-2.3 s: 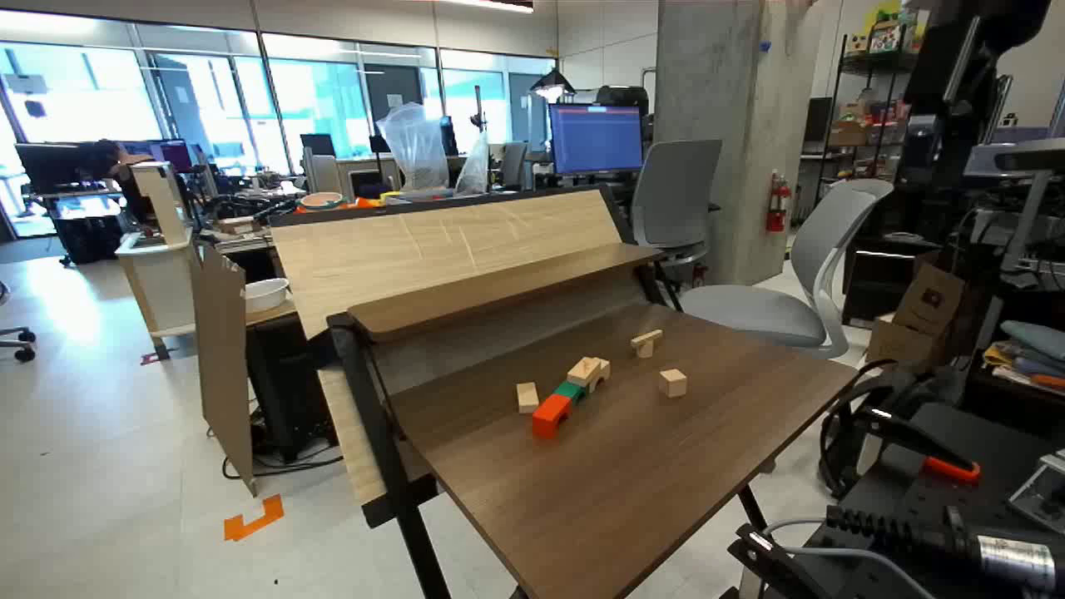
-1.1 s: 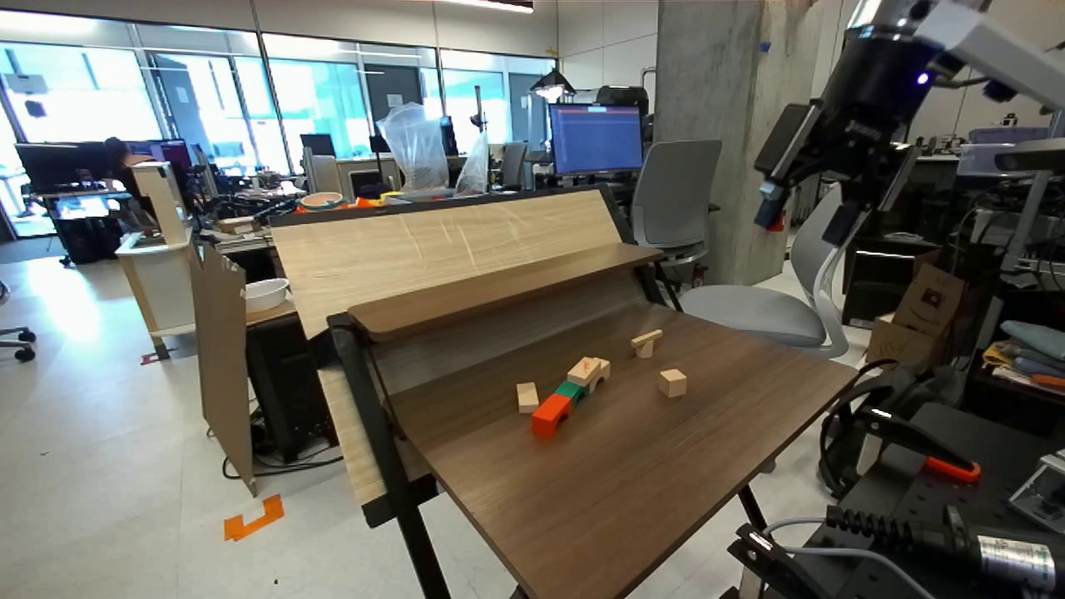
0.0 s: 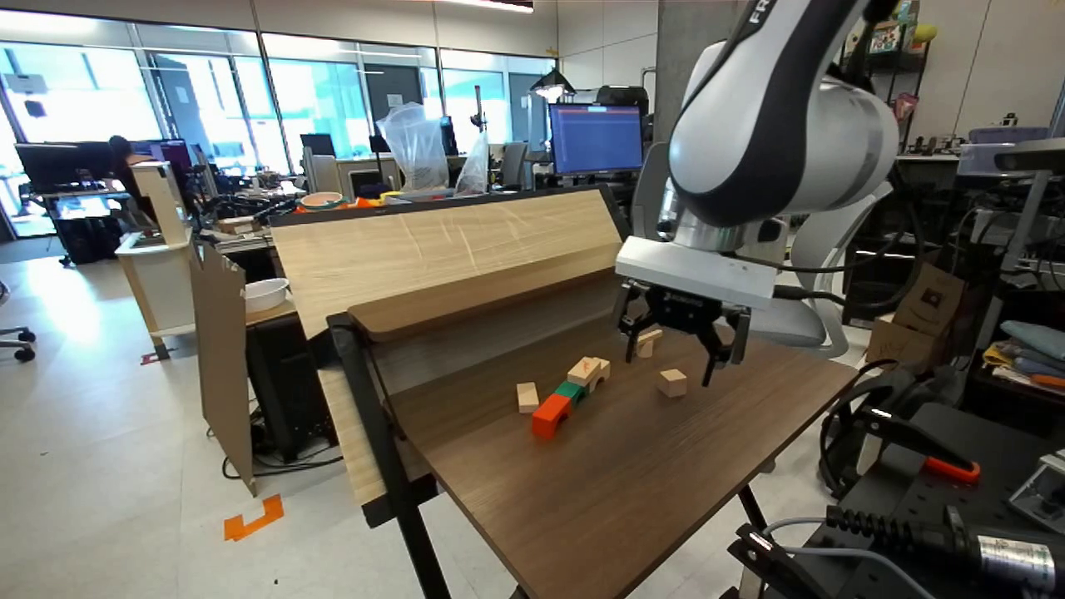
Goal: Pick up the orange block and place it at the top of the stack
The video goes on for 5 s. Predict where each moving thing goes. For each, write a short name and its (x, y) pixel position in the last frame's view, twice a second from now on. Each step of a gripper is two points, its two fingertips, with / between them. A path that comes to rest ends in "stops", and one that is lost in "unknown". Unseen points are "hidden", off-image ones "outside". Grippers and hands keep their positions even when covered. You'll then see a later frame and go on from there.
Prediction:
orange block: (551, 416) (551, 416) (551, 416) (550, 416) (547, 415) (543, 415) (536, 410) (522, 388) (524, 360) (541, 347) (556, 349)
gripper: (703, 380)/(634, 359) (638, 381)/(577, 354) (615, 392)/(560, 366) (599, 403)/(546, 377) (580, 406)/(530, 380) (559, 417)/(536, 406) (551, 416)/(532, 406) (533, 391)/(515, 381) (536, 359)/(519, 349) (556, 348)/(538, 339) (577, 354)/(558, 345)

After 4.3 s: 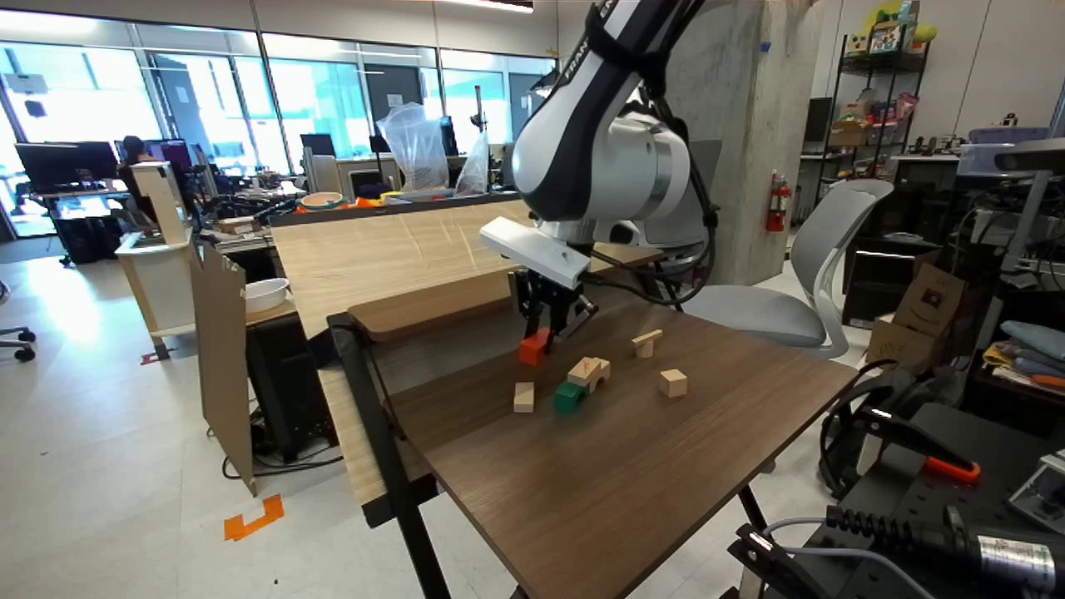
orange block: (536, 346) (551, 349) (566, 351) (577, 353) (580, 354) stops
gripper: (549, 350)/(531, 340) (570, 351)/(552, 342) (585, 356)/(566, 348) (589, 358)/(570, 349) stops

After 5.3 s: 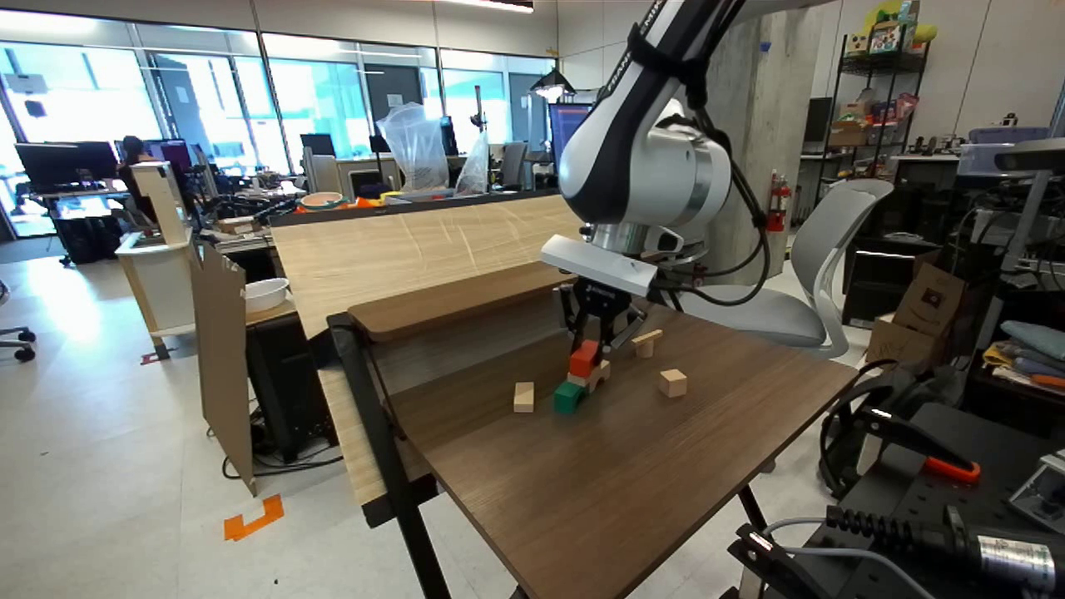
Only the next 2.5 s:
gripper: (596, 361)/(577, 354) (596, 362)/(577, 355) (596, 363)/(577, 355) (601, 365)/(572, 353) (611, 361)/(559, 341) (599, 338)/(548, 317)

